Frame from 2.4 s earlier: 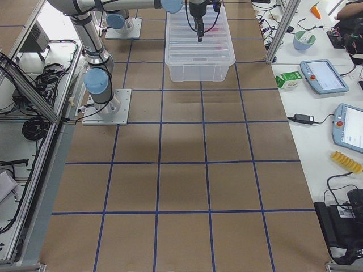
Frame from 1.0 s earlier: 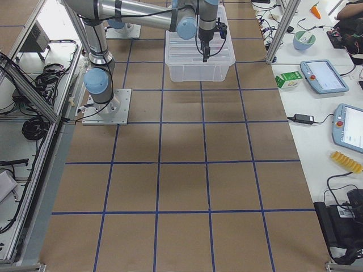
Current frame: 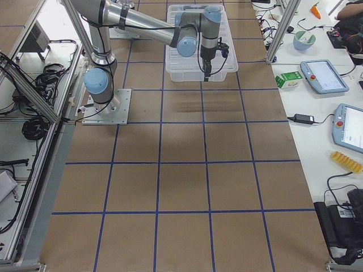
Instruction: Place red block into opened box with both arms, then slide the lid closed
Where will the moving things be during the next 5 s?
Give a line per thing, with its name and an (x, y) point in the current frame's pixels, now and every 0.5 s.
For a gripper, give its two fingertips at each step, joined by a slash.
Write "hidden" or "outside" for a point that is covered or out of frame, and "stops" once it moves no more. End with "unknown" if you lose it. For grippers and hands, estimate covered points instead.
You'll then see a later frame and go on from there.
clear ribbed plastic lid: (200, 41) (201, 47) (201, 54) (201, 57) stops
black robot gripper: (206, 81)/(206, 78) (207, 89)/(207, 86) (207, 98)/(207, 94) (208, 95)/(208, 92) (208, 81)/(208, 78) (209, 67)/(209, 64) (207, 60)/(207, 57) (206, 53)/(206, 50) (204, 46)/(204, 43) stops

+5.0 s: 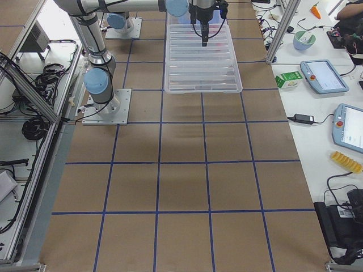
clear ribbed plastic lid: (201, 57) (201, 57) (201, 57) (201, 56) (201, 54) (201, 49) (200, 40) (200, 36) stops
black robot gripper: (204, 46)/(204, 43) (210, 67)/(210, 64) (205, 94)/(205, 90) (200, 106)/(200, 103) (198, 105)/(199, 102) (197, 99)/(198, 96) (198, 88)/(198, 84) (200, 79)/(200, 76) (204, 72)/(204, 69) (201, 61)/(201, 58) (198, 49)/(198, 46)

